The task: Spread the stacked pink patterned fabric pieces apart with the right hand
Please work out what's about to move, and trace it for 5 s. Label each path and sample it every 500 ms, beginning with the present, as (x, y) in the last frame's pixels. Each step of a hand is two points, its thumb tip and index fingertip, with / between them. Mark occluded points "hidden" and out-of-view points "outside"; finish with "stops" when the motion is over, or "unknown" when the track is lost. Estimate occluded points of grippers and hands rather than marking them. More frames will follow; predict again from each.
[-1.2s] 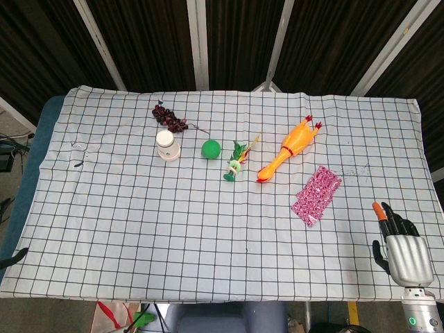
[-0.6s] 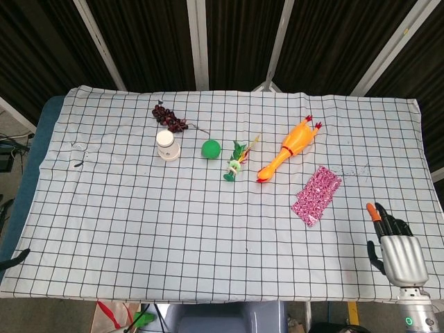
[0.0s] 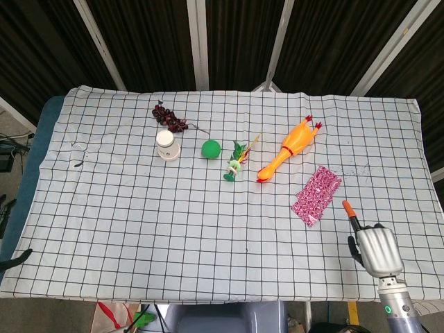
pink patterned card: (306, 212) (306, 212) (306, 212) (306, 212) (304, 214) (299, 219) (292, 223) stops
pink patterned card: (308, 210) (308, 210) (308, 210) (308, 210) (308, 210) (308, 210) (308, 210) (308, 210) (308, 210) (305, 210) (296, 207)
right robot hand: (350, 237)/(345, 202) (334, 231)/(323, 201) (325, 236)/(313, 207) (320, 237)/(308, 210) (317, 239)/(305, 213) (310, 243)/(298, 219) (305, 246)/(291, 222) (314, 235)/(303, 210) (320, 235)/(309, 211) (316, 234)/(306, 211) (305, 230)/(297, 208)

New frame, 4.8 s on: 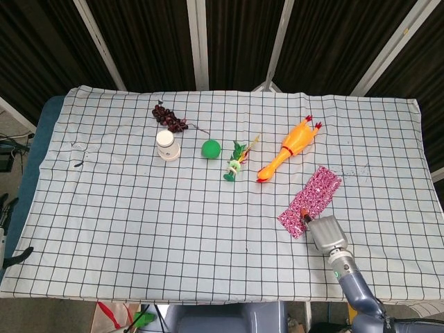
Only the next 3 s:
pink patterned card: (302, 210) (289, 204) (277, 196) (270, 190) stops
right robot hand: (312, 233)/(303, 210) (298, 227)/(290, 205) (285, 219)/(278, 198) (279, 211)/(271, 189) (287, 210)/(278, 184) (315, 230)/(307, 196) (347, 248)/(343, 210)

